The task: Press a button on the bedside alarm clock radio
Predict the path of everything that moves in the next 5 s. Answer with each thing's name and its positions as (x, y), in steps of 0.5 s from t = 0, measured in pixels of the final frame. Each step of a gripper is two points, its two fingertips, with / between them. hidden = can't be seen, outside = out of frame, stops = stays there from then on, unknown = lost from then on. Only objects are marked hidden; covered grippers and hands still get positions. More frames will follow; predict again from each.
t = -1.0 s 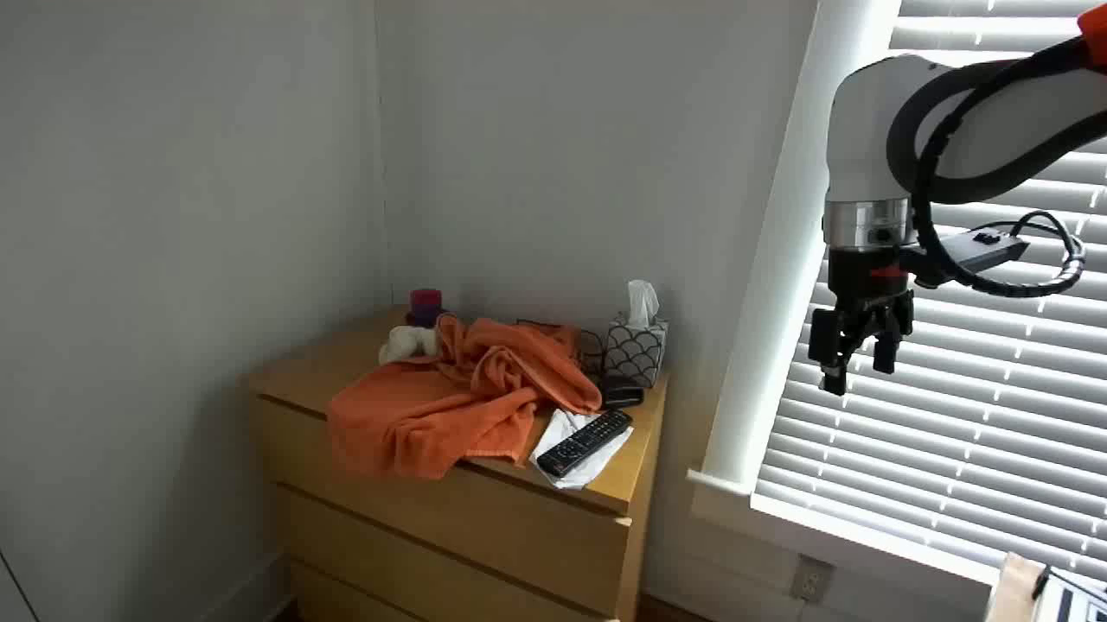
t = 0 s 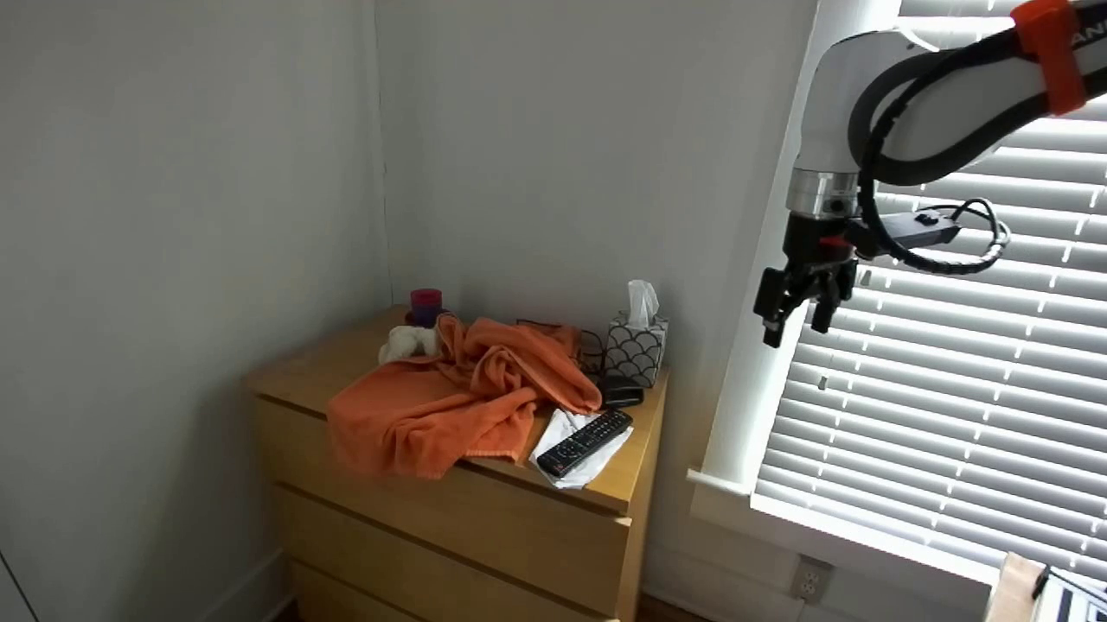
gripper: (818, 331)/(774, 345) (728, 312)/(692, 323) (656, 328)/(624, 341) (635, 337)/(604, 349) (631, 331)/(600, 342) (613, 343)/(599, 347) (615, 353)/(615, 353) (615, 354)/(615, 354) (614, 364)/(613, 364) (612, 371)/(612, 372) (612, 373)/(611, 373)

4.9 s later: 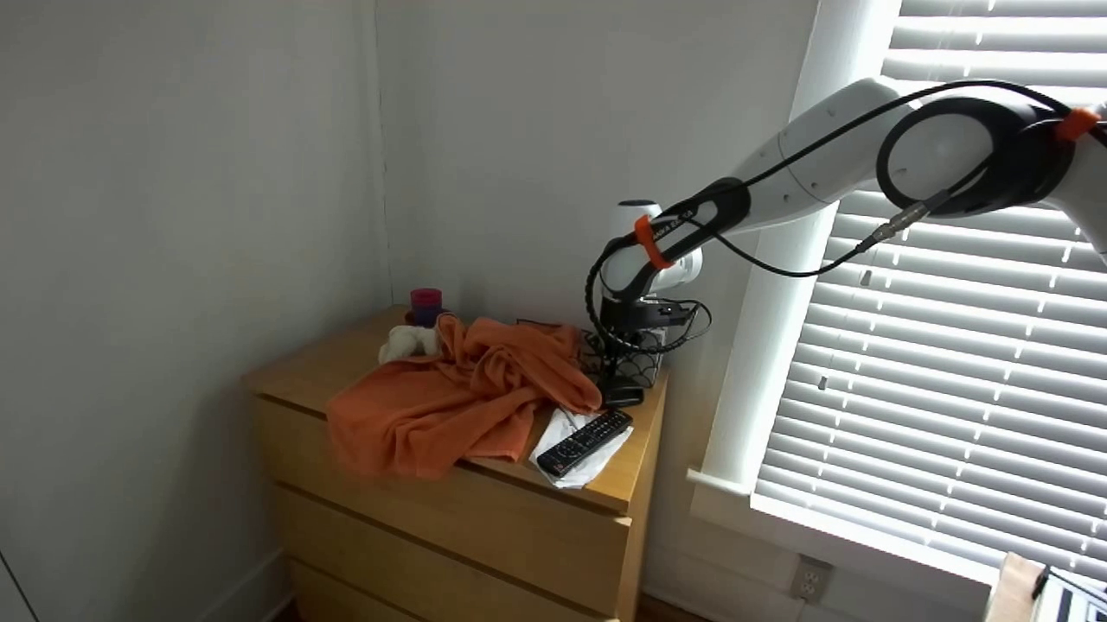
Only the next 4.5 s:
gripper: (612, 372)/(611, 373) (611, 371)/(611, 371) (611, 373)/(611, 373) (615, 374)/(614, 374) (621, 373)/(621, 373) (622, 373)/(622, 373) (616, 373)/(616, 374) (631, 367)/(621, 370) (649, 328)/(622, 340) (664, 308)/(633, 322)

